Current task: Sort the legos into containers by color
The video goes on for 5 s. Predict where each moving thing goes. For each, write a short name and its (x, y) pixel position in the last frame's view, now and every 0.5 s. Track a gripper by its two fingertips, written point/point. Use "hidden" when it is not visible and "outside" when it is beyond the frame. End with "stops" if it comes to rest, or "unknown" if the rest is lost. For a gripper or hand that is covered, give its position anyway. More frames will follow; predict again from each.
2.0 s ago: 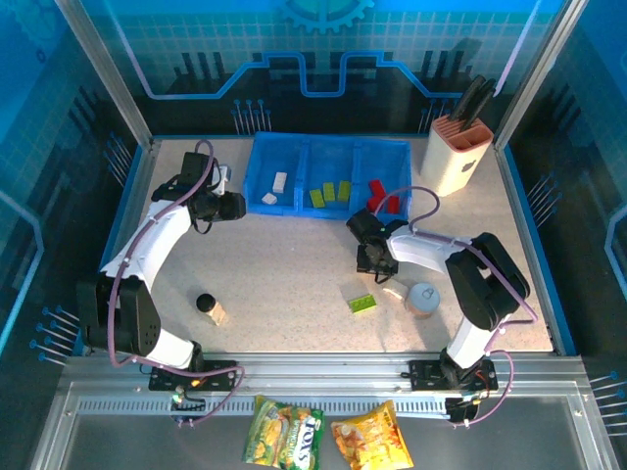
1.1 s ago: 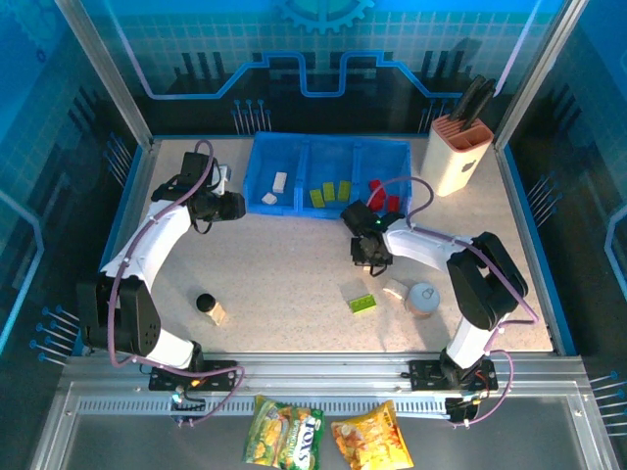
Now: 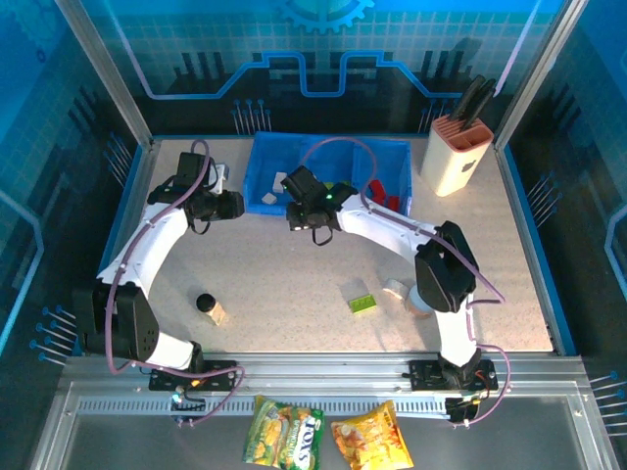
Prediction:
white lego brick: (302, 225) hidden hidden hidden (282, 199) stops
robot's right gripper: (297, 218)/(301, 218) (277, 196)/(280, 196) (278, 192)/(283, 191) (279, 196)/(288, 193) (287, 202)/(297, 199) (318, 247)/(329, 243) (340, 282)/(358, 273) (352, 309)/(381, 297) (349, 312)/(377, 303) stops

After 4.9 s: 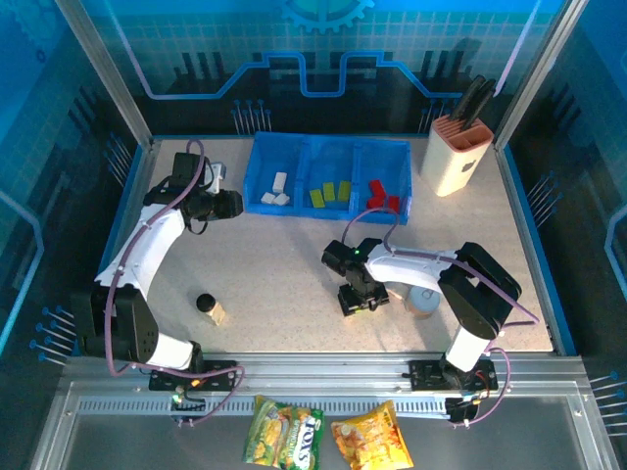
green lego brick: (362, 304) (352, 279) (340, 243) hidden hidden hidden hidden hidden hidden (321, 169) (321, 169)
robot's right gripper: (353, 311)/(374, 304) (343, 292)/(364, 286) (325, 248)/(345, 245) (318, 210)/(337, 207) (315, 185)/(332, 181) (313, 178)/(331, 172) (313, 175)/(334, 168) (314, 176)/(335, 168) (327, 199)/(347, 188) (361, 252)/(379, 236) (380, 280)/(398, 261)

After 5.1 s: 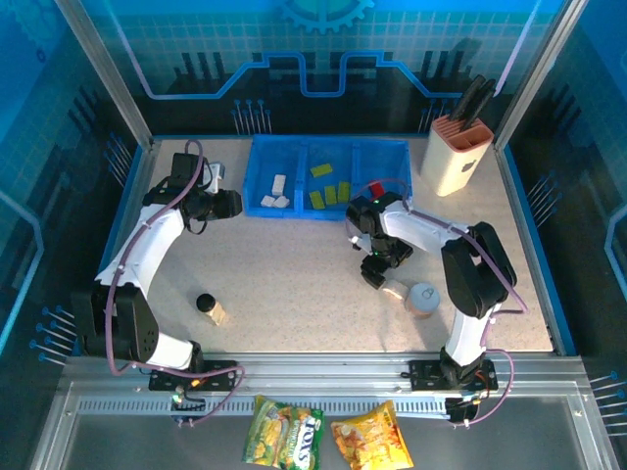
white lego brick: (395, 290) (395, 291) (395, 292) hidden hidden hidden hidden hidden hidden (272, 196) (272, 196)
robot's right gripper: (381, 284)/(399, 265) (389, 298)/(404, 281) (392, 297)/(400, 287) (391, 292)/(398, 284) (373, 282)/(379, 275) (320, 259)/(326, 253) (278, 222)/(285, 216) (261, 189)/(270, 188) (262, 186)/(270, 186) (259, 185)/(274, 185) (265, 175)/(287, 171)

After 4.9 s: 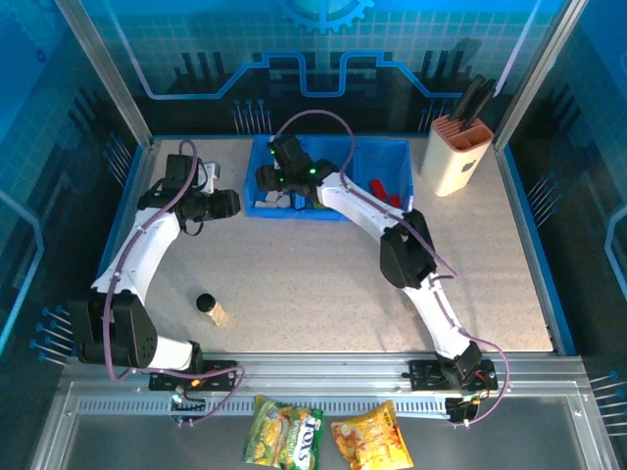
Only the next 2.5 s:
robot's left gripper: (219, 207)/(236, 204) (209, 207)/(240, 200) (202, 215)/(234, 205) (188, 233)/(222, 228) (205, 215)/(237, 215) (209, 219)/(240, 220)
robot's right gripper: (262, 180)/(281, 177) (313, 188)/(346, 179) (411, 198)/(447, 201) (440, 226)/(475, 233) (419, 218)/(453, 217) (409, 222)/(442, 219)

